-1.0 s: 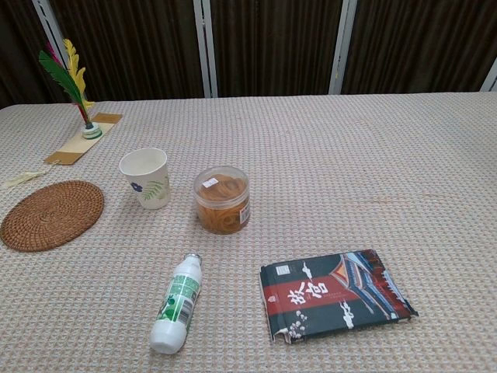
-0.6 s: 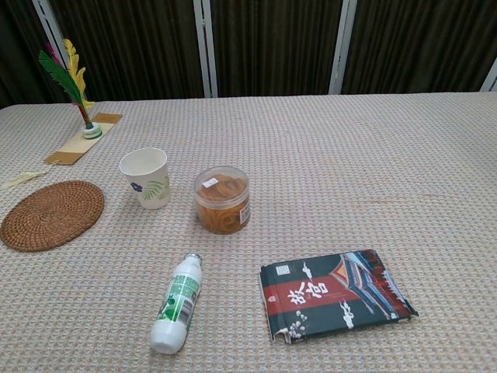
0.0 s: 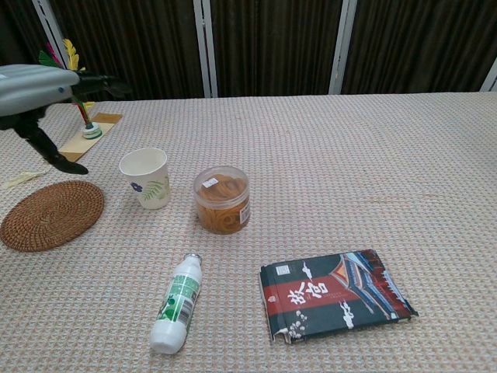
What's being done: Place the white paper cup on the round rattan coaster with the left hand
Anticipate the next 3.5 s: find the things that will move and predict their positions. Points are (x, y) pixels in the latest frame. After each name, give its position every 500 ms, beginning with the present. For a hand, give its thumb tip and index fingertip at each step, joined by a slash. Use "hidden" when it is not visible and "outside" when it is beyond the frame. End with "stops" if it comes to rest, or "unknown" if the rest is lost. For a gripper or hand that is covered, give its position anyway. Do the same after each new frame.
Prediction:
white paper cup: (147, 178) (147, 178) (148, 180) (100, 158) (50, 172) (36, 188) (40, 190) (40, 190)
left robot hand: (86, 172)/(130, 91) (128, 192)/(161, 143) (143, 194)/(161, 157) (95, 171)/(110, 133) (43, 184)/(58, 145) (23, 198)/(49, 146) (20, 197)/(61, 123) outside

